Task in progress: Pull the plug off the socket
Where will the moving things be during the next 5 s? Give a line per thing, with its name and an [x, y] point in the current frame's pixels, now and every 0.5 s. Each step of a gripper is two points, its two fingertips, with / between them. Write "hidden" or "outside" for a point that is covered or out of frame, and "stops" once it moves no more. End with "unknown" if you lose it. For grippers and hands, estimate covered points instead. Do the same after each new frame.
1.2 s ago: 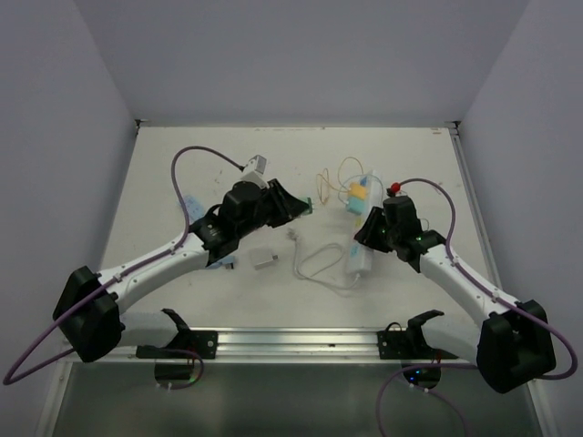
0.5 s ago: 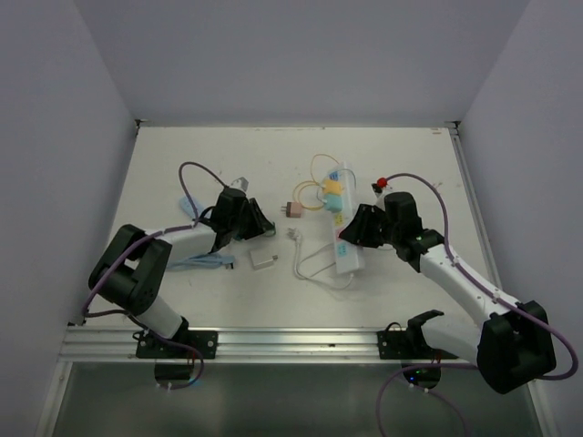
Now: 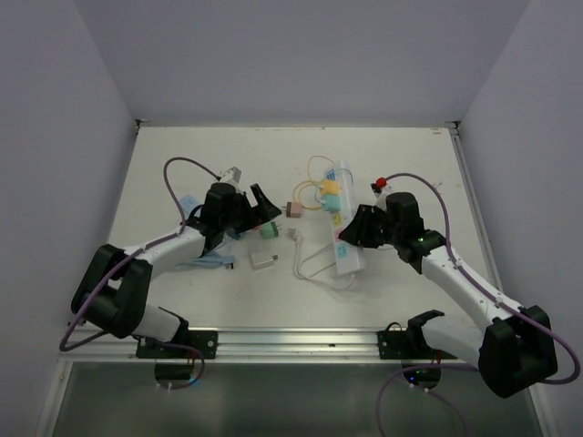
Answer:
white power strip with coloured sockets: [344, 219] [342, 218] [339, 216] [337, 216] [340, 219] [354, 224] [344, 223] [341, 223] [334, 222] [329, 221] [328, 221]
light teal plug with white cable: [332, 203] [329, 201] [325, 200] [323, 200] [308, 205] [280, 215] [273, 230] [282, 242] stops
yellow plug with yellow cable: [330, 188] [328, 186] [325, 184] [322, 184] [325, 190] [340, 196] [326, 195] [322, 196] [314, 195] [310, 194] [307, 193]
robot's left gripper: [257, 220]/[279, 211] [298, 206]/[319, 201] [316, 201]/[335, 196] [322, 198]/[329, 196] [303, 202]/[310, 200] [269, 213]/[276, 210] [268, 224]/[275, 221] [255, 226]/[278, 216] [276, 199]/[299, 189] [296, 199]/[314, 189] [302, 195]/[307, 192]
robot's right gripper: [341, 235]/[348, 236] [338, 234]/[346, 234] [336, 233]/[344, 233] [337, 232]/[345, 232] [347, 234]/[355, 235] [347, 239]/[356, 240] [341, 238]/[349, 239] [339, 239]/[347, 239] [333, 238]/[341, 238] [328, 239]/[336, 238] [328, 237]/[336, 236]

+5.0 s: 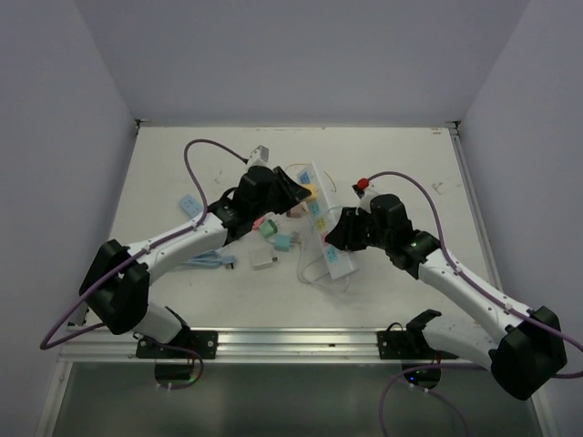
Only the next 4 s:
white power strip with coloured sockets: [327, 220] [351, 231] [351, 220] [344, 211] [345, 204] stops
yellow plug with yellow cable: [308, 193] [286, 186] [269, 207] [266, 233] stops
robot's left gripper: [302, 195]/[307, 192] [280, 190]/[286, 186] [264, 211]/[270, 207] [254, 229]/[275, 221] [222, 218]/[249, 208] [173, 196]/[206, 183] [113, 171]/[155, 156] [46, 166]/[99, 147] [7, 179]/[60, 152]
robot's right gripper: [328, 237]/[336, 236] [347, 243]/[356, 245] [346, 231]/[354, 234] [340, 221]/[347, 224] [338, 206]/[353, 214] [357, 210]/[382, 218] [431, 164]/[471, 175] [490, 171]/[542, 184] [477, 167]/[528, 177]

